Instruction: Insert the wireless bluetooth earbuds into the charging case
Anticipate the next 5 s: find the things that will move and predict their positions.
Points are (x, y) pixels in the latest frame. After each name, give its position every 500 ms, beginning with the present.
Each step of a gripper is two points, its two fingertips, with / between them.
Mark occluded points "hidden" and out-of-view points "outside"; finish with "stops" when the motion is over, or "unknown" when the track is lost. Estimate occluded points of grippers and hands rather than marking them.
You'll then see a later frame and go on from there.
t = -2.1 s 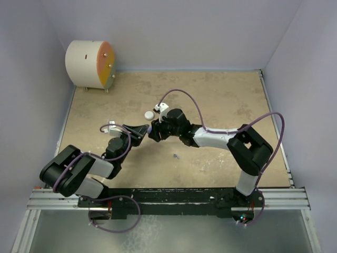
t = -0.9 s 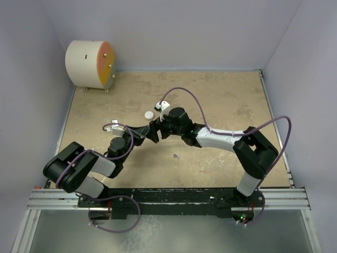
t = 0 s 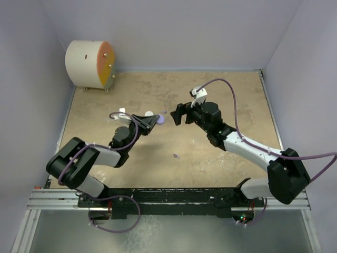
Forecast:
purple earbud charging case: (160, 120) (162, 118) (164, 116) (165, 116) (166, 117) (166, 118) (166, 119) (167, 116) (168, 113) (164, 114) (163, 115)
robot's left gripper: (158, 117)/(158, 116) (163, 115)/(163, 114) (163, 114)/(163, 113) (164, 113)/(165, 112) (165, 115)/(165, 113) (165, 116)/(166, 114) (165, 117)/(165, 115) (164, 118)/(165, 116) (166, 111)/(166, 109) (164, 112)/(165, 111) (160, 112)/(160, 110)
robot's right gripper: (171, 113)/(187, 106) (170, 115)/(186, 108) (168, 118)/(183, 111) (168, 121)/(183, 114) (171, 114)/(186, 108) (169, 117)/(185, 111) (168, 116)/(184, 111) (170, 121)/(185, 116) (170, 126)/(185, 121) (171, 124)/(186, 118) (172, 120)/(183, 116)

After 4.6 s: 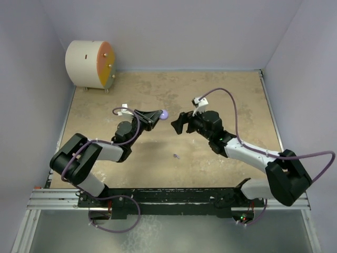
purple earbud charging case: (163, 115) (163, 115) (167, 114) (170, 113) stops
robot's left gripper: (161, 113)/(161, 111) (161, 113)/(161, 111) (166, 112)/(165, 110) (169, 112)/(168, 111) (170, 111)/(170, 110) (170, 111)/(170, 109) (170, 111)/(170, 109) (170, 111)/(170, 109) (170, 110)/(170, 109) (170, 110)/(169, 109) (167, 110)/(167, 108)
robot's right gripper: (172, 122)/(186, 117) (171, 120)/(180, 117) (170, 118)/(176, 117) (171, 114)/(175, 114) (172, 114)/(173, 114) (172, 113)/(174, 113) (173, 113)/(174, 113) (173, 113)/(174, 113) (173, 113)/(174, 113) (173, 113)/(177, 113) (180, 94)/(191, 92)

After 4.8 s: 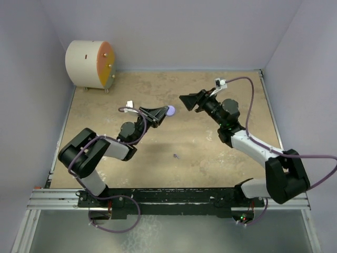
purple earbud charging case: (170, 111) (168, 113) (167, 115) (167, 116) stops
robot's left gripper: (168, 109)/(168, 107) (165, 111)/(166, 110) (164, 113)/(165, 112) (164, 115)/(165, 113) stops
robot's right gripper: (180, 96)/(189, 95) (174, 105)/(186, 102) (171, 110)/(183, 106) (165, 119)/(176, 115) (170, 119)/(182, 116) (171, 118)/(183, 115) (170, 119)/(182, 116) (170, 113)/(183, 110) (171, 110)/(184, 107) (166, 113)/(179, 110) (167, 118)/(180, 115)

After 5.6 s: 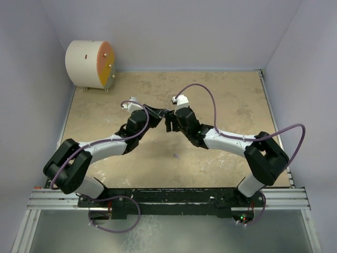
robot's right gripper: (166, 122)/(178, 118) (165, 122)/(177, 118) (169, 118)/(182, 114) (167, 114)/(180, 111) (168, 117)/(181, 113) (168, 117)/(180, 114) (167, 116)/(180, 112) (167, 115)/(179, 112) (165, 114)/(177, 111) (164, 112)/(176, 110) (164, 111)/(176, 109)

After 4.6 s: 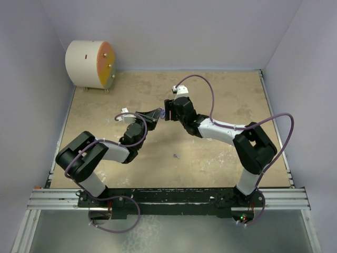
purple earbud charging case: (162, 113) (162, 111) (162, 110) (162, 110) (164, 111) (167, 116) (169, 120) (169, 120) (168, 119) (168, 117) (169, 115)
robot's left gripper: (161, 111)/(162, 110) (161, 110)/(162, 108) (162, 108)/(161, 107) (162, 108)/(162, 107) (163, 109)/(163, 108) (167, 115)/(168, 113) (167, 116)/(168, 114) (166, 117)/(167, 115) (166, 116)/(167, 114) (166, 114)/(166, 113) (167, 111)/(167, 110)
robot's right gripper: (164, 112)/(176, 110) (164, 111)/(176, 108) (164, 108)/(176, 106) (164, 108)/(176, 106) (166, 109)/(178, 107) (170, 106)/(182, 104) (171, 108)/(184, 106) (171, 110)/(184, 108) (169, 119)/(180, 116) (169, 118)/(179, 117) (169, 116)/(178, 115)

